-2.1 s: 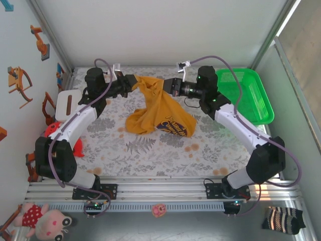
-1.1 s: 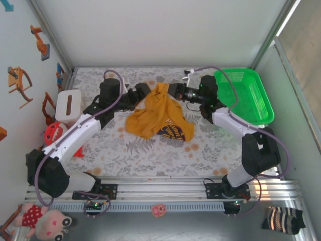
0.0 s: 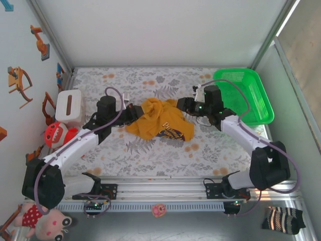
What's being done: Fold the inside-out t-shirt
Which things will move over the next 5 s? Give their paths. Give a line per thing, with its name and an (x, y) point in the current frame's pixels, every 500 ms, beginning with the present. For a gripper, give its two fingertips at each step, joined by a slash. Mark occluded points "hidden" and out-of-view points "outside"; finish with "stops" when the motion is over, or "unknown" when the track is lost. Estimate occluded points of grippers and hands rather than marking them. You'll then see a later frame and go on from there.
robot's left gripper: (145, 111)/(145, 111) (141, 114)/(141, 114) (138, 115)/(138, 115) (141, 119)/(141, 119) (147, 129)/(147, 129) (148, 127)/(148, 127) (148, 127)/(148, 127) (148, 126)/(148, 126) (145, 90)/(145, 90) (137, 89)/(137, 89) (143, 89)/(143, 89)
robot's right gripper: (175, 104)/(179, 106) (160, 110)/(166, 109) (149, 110)/(154, 108) (171, 109)/(171, 109) (176, 117)/(181, 118) (159, 125)/(164, 124) (159, 119)/(165, 117) (166, 110)/(167, 110) (163, 96)/(163, 96) (170, 101)/(170, 101) (168, 95)/(168, 95)

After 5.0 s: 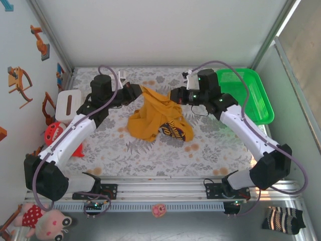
orange t-shirt: (159, 116) (158, 113) (157, 113) (154, 108) (151, 102) (154, 110) (157, 117) (155, 117) (154, 117) (156, 117) (162, 116)
robot's left gripper: (144, 89)/(144, 89) (143, 79)/(143, 79) (143, 79)/(143, 79) (136, 79)/(136, 79) (126, 67)/(126, 67) (141, 57)/(145, 51) (121, 103)/(130, 94) (111, 119)/(122, 111) (106, 113)/(119, 104) (104, 112)/(118, 103) (98, 107)/(112, 98)
robot's right gripper: (168, 96)/(168, 96) (168, 90)/(173, 91) (164, 95)/(171, 96) (166, 84)/(166, 84) (171, 77)/(171, 77) (183, 76)/(183, 76) (196, 93)/(201, 97) (179, 108)/(186, 110) (180, 116)/(187, 118) (179, 116)/(179, 116) (189, 85)/(189, 85)

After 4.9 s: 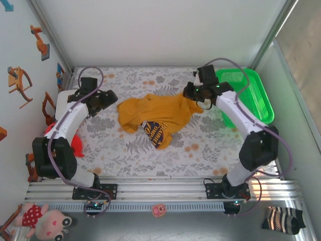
orange t-shirt: (159, 116) (173, 116) (171, 119) (171, 119) (168, 100) (163, 82) (163, 96) (164, 108) (165, 105) (167, 101) (170, 97)
robot's left gripper: (99, 108)/(113, 99) (106, 108)/(121, 100) (123, 108)/(138, 102) (133, 106)/(145, 101) (139, 92)/(139, 92) (100, 36)/(100, 36) (112, 108)/(121, 98) (120, 118)/(130, 115) (121, 130)/(129, 127) (126, 128)/(130, 127) (114, 101)/(114, 101)
robot's right gripper: (184, 94)/(184, 94) (209, 94)/(209, 94) (205, 113)/(205, 113) (205, 112)/(205, 112) (205, 80)/(205, 80) (217, 31)/(217, 32) (209, 96)/(209, 96) (211, 106)/(211, 106) (211, 105)/(211, 105) (211, 105)/(211, 105) (215, 84)/(215, 84)

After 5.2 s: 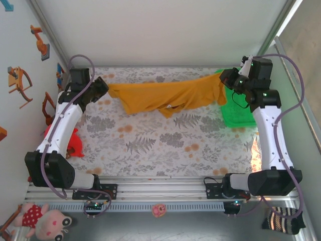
orange t-shirt: (171, 95) (167, 104) (167, 103) (167, 103) (174, 97) (160, 71) (160, 65) (160, 73) (160, 92) (160, 106) (160, 106)
robot's left gripper: (106, 87)/(106, 87) (104, 105)/(111, 100) (121, 123)/(132, 117) (126, 121)/(136, 117) (133, 118)/(133, 118) (86, 43)/(86, 43) (80, 34)/(80, 34) (80, 42)/(80, 42) (104, 67)/(105, 65) (103, 96)/(112, 85) (115, 137)/(129, 130)
robot's right gripper: (221, 75)/(221, 75) (215, 87)/(215, 87) (214, 86)/(214, 86) (214, 86)/(214, 86) (214, 85)/(214, 85) (230, 29)/(230, 29) (245, 17)/(245, 17) (247, 22)/(247, 23) (215, 43)/(216, 44) (196, 80)/(206, 88) (187, 136)/(201, 140)

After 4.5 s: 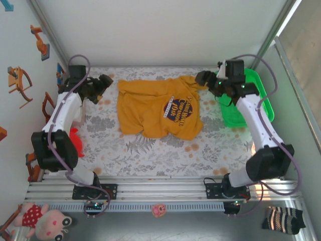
orange t-shirt: (160, 106) (160, 106) (160, 106) (162, 105) (162, 107) (163, 120) (164, 126) (164, 126) (163, 125) (163, 122) (162, 119)
robot's left gripper: (102, 95)/(112, 84) (115, 137)/(129, 130) (120, 134)/(130, 129) (114, 115)/(114, 115) (103, 111)/(103, 111) (99, 134)/(108, 126) (99, 104)/(110, 96) (112, 99)/(122, 93) (113, 95)/(123, 89) (117, 97)/(126, 92) (120, 88)/(120, 88)
robot's right gripper: (196, 79)/(206, 86) (188, 136)/(201, 140) (185, 135)/(194, 138) (201, 125)/(201, 125) (212, 119)/(212, 119) (210, 136)/(220, 141) (199, 96)/(210, 100) (196, 84)/(206, 87) (192, 90)/(202, 94) (192, 93)/(194, 94) (193, 81)/(193, 81)

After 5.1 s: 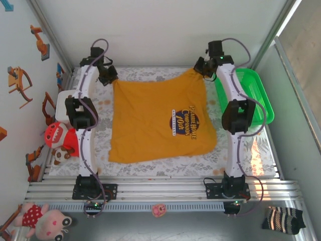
orange t-shirt: (162, 118) (171, 84) (170, 70) (160, 75) (165, 58) (168, 64) (160, 103) (158, 112) stops
robot's left gripper: (117, 80)/(117, 80) (91, 39)/(91, 39) (88, 39)/(88, 39) (98, 35)/(98, 35) (90, 16)/(90, 16) (99, 76)/(99, 76) (107, 120)/(107, 120) (94, 138)/(100, 130) (100, 115)/(111, 107) (107, 126)/(119, 118) (109, 135)/(120, 126)
robot's right gripper: (196, 70)/(196, 70) (220, 37)/(220, 38) (230, 37)/(230, 37) (208, 38)/(208, 38) (222, 7)/(222, 7) (203, 82)/(203, 82) (197, 132)/(197, 132) (201, 140)/(206, 142) (198, 129)/(205, 132) (198, 143)/(206, 147) (201, 126)/(209, 131)

